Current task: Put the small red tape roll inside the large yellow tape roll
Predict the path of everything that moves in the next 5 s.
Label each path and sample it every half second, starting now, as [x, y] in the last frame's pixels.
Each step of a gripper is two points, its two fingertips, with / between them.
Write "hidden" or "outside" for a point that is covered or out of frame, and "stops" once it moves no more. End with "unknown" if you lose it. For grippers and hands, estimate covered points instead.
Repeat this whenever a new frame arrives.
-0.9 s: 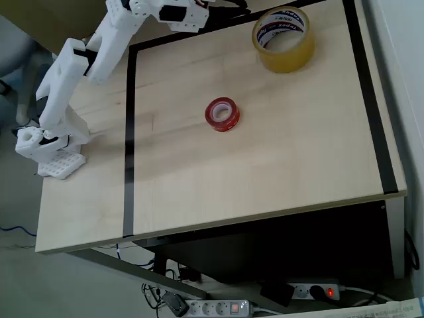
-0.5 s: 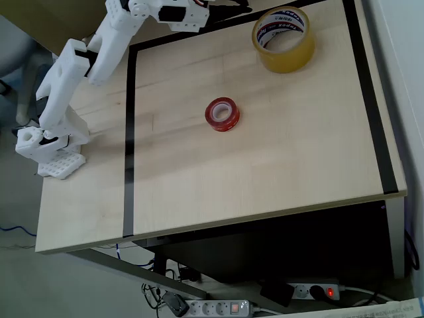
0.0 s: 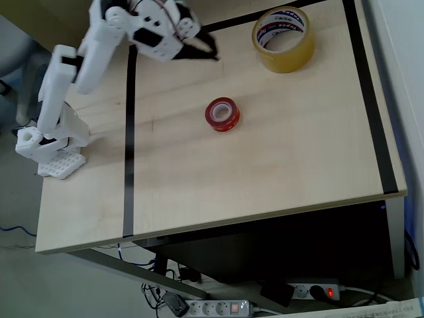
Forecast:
small red tape roll: [223, 114] [223, 114] [223, 114] [223, 114] [223, 115] [220, 117] [220, 117] [215, 109] [226, 35] [255, 14] [273, 27]
gripper: [216, 53]/[216, 53] [170, 92]/[181, 83] [174, 112]/[193, 101] [195, 120]/[213, 108] [210, 120]/[227, 107] [196, 119]/[215, 108] [206, 128]/[223, 117] [204, 124]/[210, 121] [220, 52]/[224, 47] [256, 19]/[258, 13] [266, 30]/[274, 9]

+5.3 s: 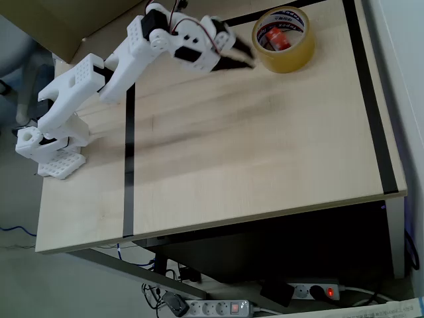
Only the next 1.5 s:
gripper: [252, 61]/[253, 59] [187, 69]/[187, 69] [131, 91]/[131, 91] [142, 112]/[142, 112]

